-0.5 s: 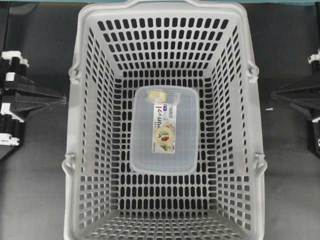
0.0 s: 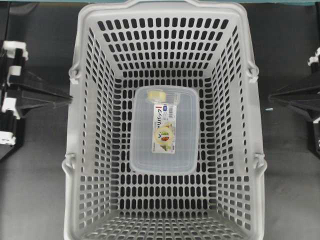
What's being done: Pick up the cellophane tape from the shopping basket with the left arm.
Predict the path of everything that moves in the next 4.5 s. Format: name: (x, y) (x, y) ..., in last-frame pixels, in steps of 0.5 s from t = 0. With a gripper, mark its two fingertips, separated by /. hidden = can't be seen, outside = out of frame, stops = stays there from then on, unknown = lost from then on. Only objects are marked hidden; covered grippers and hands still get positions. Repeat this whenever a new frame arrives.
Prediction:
yellowish cellophane tape roll: (163, 135) (163, 135) (163, 135) (163, 135) (163, 135) (163, 135) (163, 135) (164, 131) (165, 124) (166, 119)
left gripper: (73, 97)/(73, 101) (104, 93)/(103, 114) (135, 89)/(134, 126) (161, 89)/(159, 138) (164, 106)/(162, 147) (165, 116)/(162, 150) (164, 123)/(162, 146) (165, 122)/(163, 140) (166, 115)/(164, 134) (166, 109)/(165, 129)
right gripper: (268, 95)/(268, 100) (268, 91)/(270, 105) (268, 87)/(272, 111) (269, 83)/(273, 116) stops

